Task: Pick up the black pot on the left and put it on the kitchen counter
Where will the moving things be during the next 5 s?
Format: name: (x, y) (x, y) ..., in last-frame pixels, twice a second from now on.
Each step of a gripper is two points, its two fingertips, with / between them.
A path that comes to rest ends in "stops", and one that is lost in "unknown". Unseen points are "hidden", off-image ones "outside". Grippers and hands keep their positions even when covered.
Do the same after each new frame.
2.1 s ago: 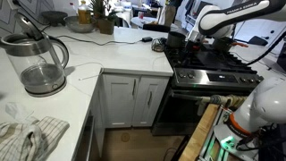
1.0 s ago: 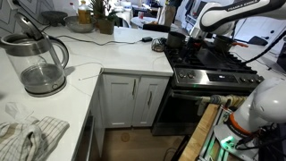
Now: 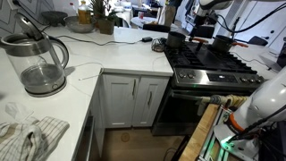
black pot with orange handle: (178, 40) (178, 40) (178, 40) (178, 40) (178, 40) (178, 40) (178, 40) (178, 40) (179, 40) (179, 36) (178, 30)
gripper: (193, 37)/(190, 41) (192, 36)/(190, 41) (191, 34)/(189, 39) (188, 32)/(184, 37) (183, 36)/(181, 41) (179, 37)/(178, 41) (178, 38)/(177, 41) (177, 40)/(177, 42) (177, 39)/(177, 40) (178, 37)/(178, 37) (176, 31)/(176, 31)

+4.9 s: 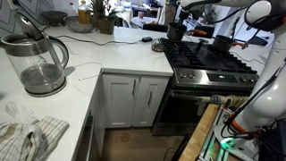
black pot with orange handle: (179, 32) (171, 22) (154, 17) (148, 19) (143, 21) (134, 25) (117, 35) (111, 40) (110, 42) (110, 45) (111, 46)
gripper: (177, 32)/(177, 32) (171, 22)/(171, 23) (156, 18)/(156, 18) (151, 20)/(151, 21) (151, 20)/(151, 21) (138, 26)/(138, 26) (123, 36)/(123, 37) (118, 41)/(119, 41) (117, 43)/(118, 43) (118, 45)/(118, 46) (118, 46)/(118, 46)

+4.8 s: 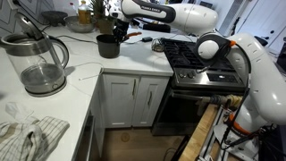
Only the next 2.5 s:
gripper: (118, 46)/(118, 46) (118, 47)/(119, 47) (117, 44)/(120, 46) (117, 35)/(125, 41) (128, 20)/(133, 28) (139, 18)/(140, 24)

